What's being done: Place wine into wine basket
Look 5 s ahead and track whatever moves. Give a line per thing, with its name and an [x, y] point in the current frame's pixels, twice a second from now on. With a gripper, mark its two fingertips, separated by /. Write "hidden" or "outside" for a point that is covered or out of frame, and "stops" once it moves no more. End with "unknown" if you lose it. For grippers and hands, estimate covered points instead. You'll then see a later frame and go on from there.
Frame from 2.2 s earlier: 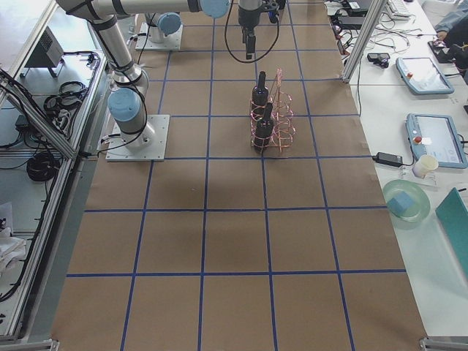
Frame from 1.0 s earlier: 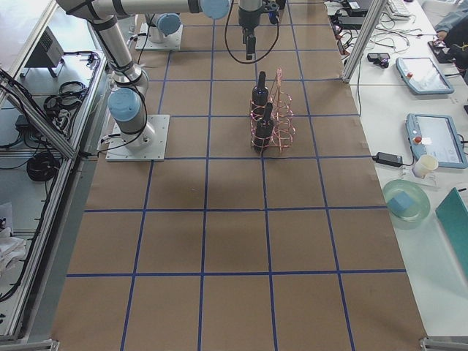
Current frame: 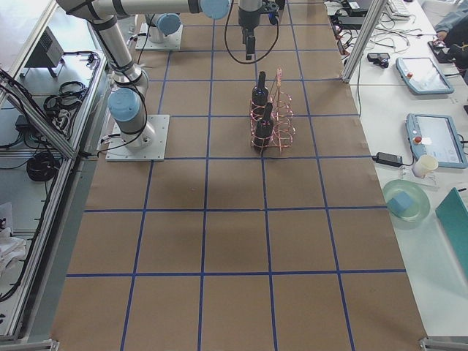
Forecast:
dark wine bottle: [280, 2] [279, 2] [275, 7] [269, 17] [264, 26] [259, 30] [253, 35] [248, 39] stops
robot's left gripper: outside outside outside outside [267, 4]/[268, 6] [256, 12]/[258, 15] [252, 14]/[253, 18] [250, 18]/[251, 22] [250, 20]/[250, 23] [251, 8]/[253, 18] outside
robot's right gripper: [245, 46]/[248, 61] [246, 46]/[248, 61] [246, 46]/[249, 61] [246, 46]/[248, 61] [245, 47]/[248, 62] [245, 47]/[247, 62] [245, 47]/[247, 62] [245, 47]/[247, 62] [244, 47]/[246, 63] [244, 46]/[246, 61] [242, 31]/[242, 47]

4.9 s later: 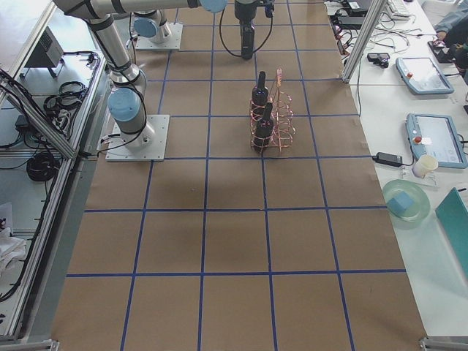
robot's right gripper: [243, 36]/[244, 52] [240, 18]/[238, 32] [243, 6]/[239, 19] [244, 7]/[240, 20] [246, 8]/[242, 21] [248, 9]/[246, 22] [250, 13]/[248, 25] [250, 15]/[248, 26] [249, 17]/[248, 26] stops

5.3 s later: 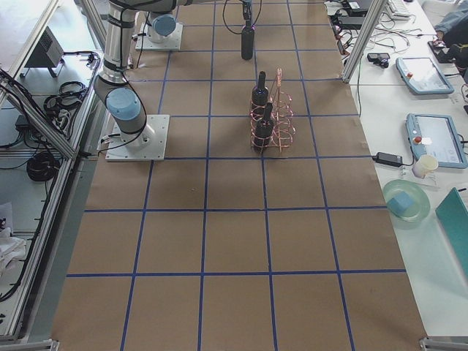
dark wine bottle: [248, 39] [247, 37] [249, 38] [250, 38] [250, 43] [247, 55] [246, 66] [255, 77] [263, 88] [265, 91] [267, 94]
robot's right gripper: [249, 19]/[248, 25] [248, 19]/[248, 24] [248, 15]/[247, 19] [251, 14]/[251, 18] [252, 22]/[252, 26] [246, 33]/[248, 38] [249, 40]/[251, 45] [260, 56]/[262, 61] [265, 65]/[267, 71] [269, 71]/[270, 77] [272, 73]/[273, 79]

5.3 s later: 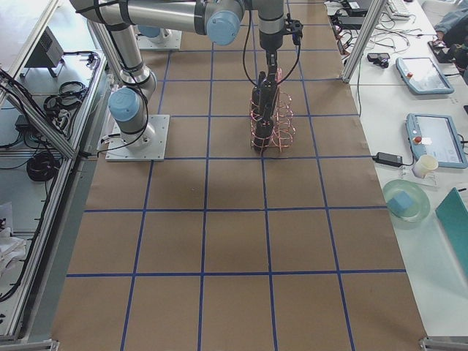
dark wine bottle: [268, 95] [268, 96] [268, 96] [267, 95] [266, 96] [266, 97] [266, 100] [266, 102] [265, 105] [265, 108] [264, 111]
robot's right gripper: [271, 73]/[271, 79] [270, 74]/[271, 80] [269, 76]/[270, 82] [268, 75]/[269, 81] [267, 76]/[268, 82] [267, 77]/[268, 83] [266, 77]/[267, 83] [266, 80]/[267, 86] [268, 87]/[268, 93] [267, 95]/[267, 101] [265, 97]/[266, 103]

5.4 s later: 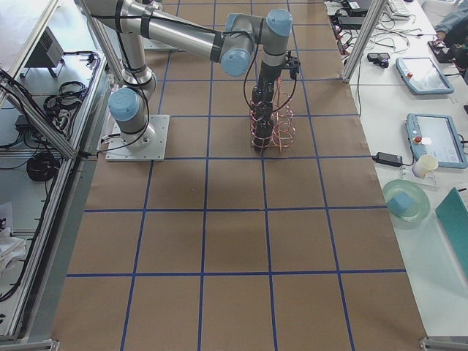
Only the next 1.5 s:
robot's right gripper: [265, 93]/[265, 105] [263, 61]/[264, 77] [250, 37]/[250, 52] [247, 35]/[246, 49]

